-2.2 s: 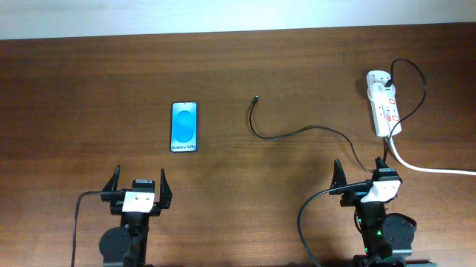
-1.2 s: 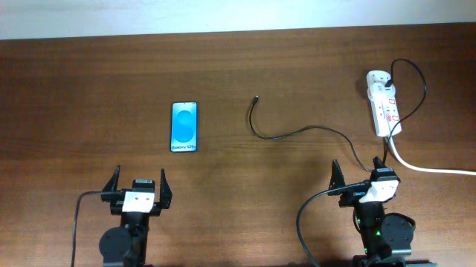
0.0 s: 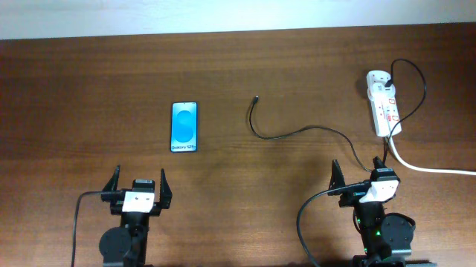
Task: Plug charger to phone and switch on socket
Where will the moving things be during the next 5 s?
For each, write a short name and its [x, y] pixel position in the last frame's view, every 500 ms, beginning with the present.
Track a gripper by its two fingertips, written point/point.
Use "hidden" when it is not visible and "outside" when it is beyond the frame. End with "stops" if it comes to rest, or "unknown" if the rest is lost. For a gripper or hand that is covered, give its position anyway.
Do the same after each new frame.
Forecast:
robot's left gripper: [119, 168]/[161, 170] [119, 168]/[161, 170] [119, 168]/[161, 170] [119, 168]/[161, 170] [119, 168]/[161, 170] [117, 166]/[159, 167] [129, 165]/[169, 172] [130, 151]/[172, 161] [138, 108]/[178, 121] [158, 70]/[194, 81] [167, 81]/[201, 90]

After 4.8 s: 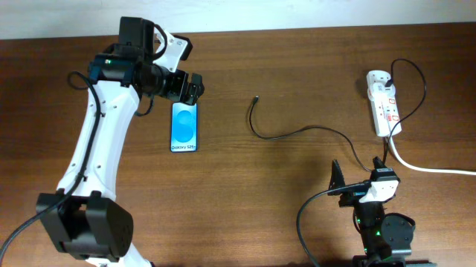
blue-screen smartphone: [184, 127] [184, 127] [184, 127] [184, 127] [184, 127] [184, 127] [181, 127] [181, 127] [186, 118] [197, 115] [216, 110]
robot's left gripper: [169, 81]/[202, 90] [162, 94]/[195, 97] [165, 114]/[197, 113] [166, 119]/[198, 119] [168, 126]/[199, 126] [169, 128]/[200, 127] [171, 128]/[196, 127] [172, 129]/[196, 128] [173, 117]/[198, 115] [189, 121]/[211, 109] [217, 121]/[231, 98]

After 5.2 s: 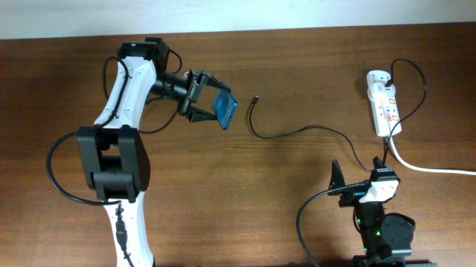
blue-screen smartphone: [224, 108] [225, 107] [215, 111] [204, 114] [209, 109] [214, 104] [225, 106] [237, 113] stops
robot's left gripper: [219, 116]/[229, 90] [221, 113]/[230, 87] [211, 121]/[224, 97] [185, 125]/[204, 108] [181, 122]/[199, 104] [209, 115]/[218, 90] [225, 122]/[237, 98] [233, 124]/[244, 101] stops
robot's right gripper: [335, 160]/[374, 158] [335, 160]/[374, 158] [334, 161]/[372, 158] [324, 165]/[360, 157] [316, 159]/[349, 149] [309, 118]/[337, 110] [290, 103]/[313, 113] [266, 104]/[283, 115] [249, 114]/[264, 123] [242, 112]/[254, 118] [245, 113]/[251, 116]

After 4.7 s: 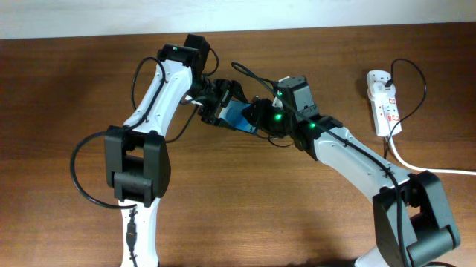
blue-screen smartphone: [235, 114] [235, 114] [235, 114] [235, 114] [239, 112] [254, 107] [287, 82] [299, 50] [292, 41] [272, 44] [266, 45]
robot's left gripper: [235, 127]/[246, 103] [235, 127]/[246, 103] [235, 127]/[246, 103] [235, 127]/[246, 103] [235, 130]/[249, 99] [232, 120]/[248, 90] [253, 77]/[263, 51] [259, 59]/[265, 38] [258, 57]/[264, 27] [262, 47]/[266, 26] [269, 46]/[273, 30]
robot's right gripper: [244, 112]/[252, 116] [245, 113]/[249, 115] [247, 114]/[247, 114] [247, 114]/[247, 114] [249, 110]/[249, 110] [264, 105]/[265, 105] [293, 85]/[293, 85] [314, 56]/[314, 56] [299, 45]/[299, 45] [279, 48]/[279, 49] [271, 50]/[271, 51]

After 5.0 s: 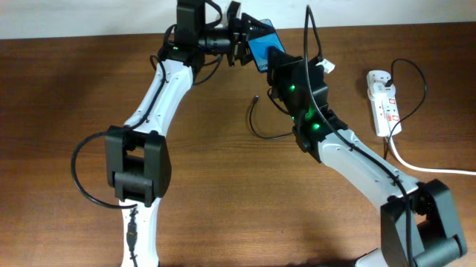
blue-screen smartphone: [266, 45] [266, 45] [264, 44] [254, 46] [234, 55] [214, 60] [196, 59] [187, 57] stops
robot's left gripper: [269, 46]/[273, 30] [269, 40]/[272, 32] [261, 34]/[262, 29] [260, 32]/[260, 31] [251, 38]/[252, 37] [206, 48]/[206, 48] [200, 47]/[200, 47] [187, 45]/[187, 45] stops
robot's right gripper: [271, 50]/[271, 51] [271, 50]/[271, 50] [269, 48]/[269, 49] [268, 47]/[268, 48] [275, 39]/[278, 68] [290, 89]/[308, 105] [289, 96]/[320, 104] [282, 70]/[311, 80] [261, 92]/[272, 98] [250, 104]/[261, 110] [248, 103]/[257, 107]

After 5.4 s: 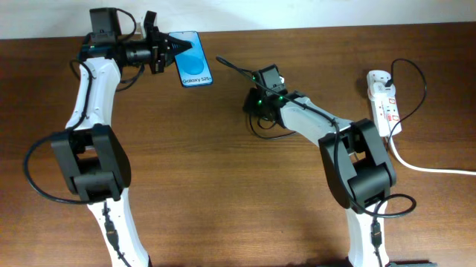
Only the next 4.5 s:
blue-screen smartphone: [191, 59] [191, 59] [191, 59] [195, 60] [195, 60] [195, 60] [198, 61] [217, 63] [235, 65] [239, 56]
black charger cable: [346, 136] [347, 135] [350, 131] [352, 133] [352, 133] [352, 133] [356, 132] [357, 132] [346, 133] [335, 129]
robot's left gripper: [190, 47]/[190, 46] [190, 47]/[190, 47] [190, 47]/[190, 47] [194, 47]/[194, 47] [194, 47]/[194, 47] [194, 47]/[195, 47] [195, 47]/[195, 47] [222, 46]/[222, 46] [240, 50]/[240, 50] [242, 39]/[242, 39]
robot's right gripper: [249, 103]/[258, 106] [255, 105]/[255, 105] [264, 110]/[264, 110] [270, 131]/[270, 131] [270, 132]/[275, 132] [269, 129]/[269, 129] [284, 101]/[285, 101] [292, 119]/[292, 119] [263, 118]/[263, 118] [244, 113]/[244, 113]

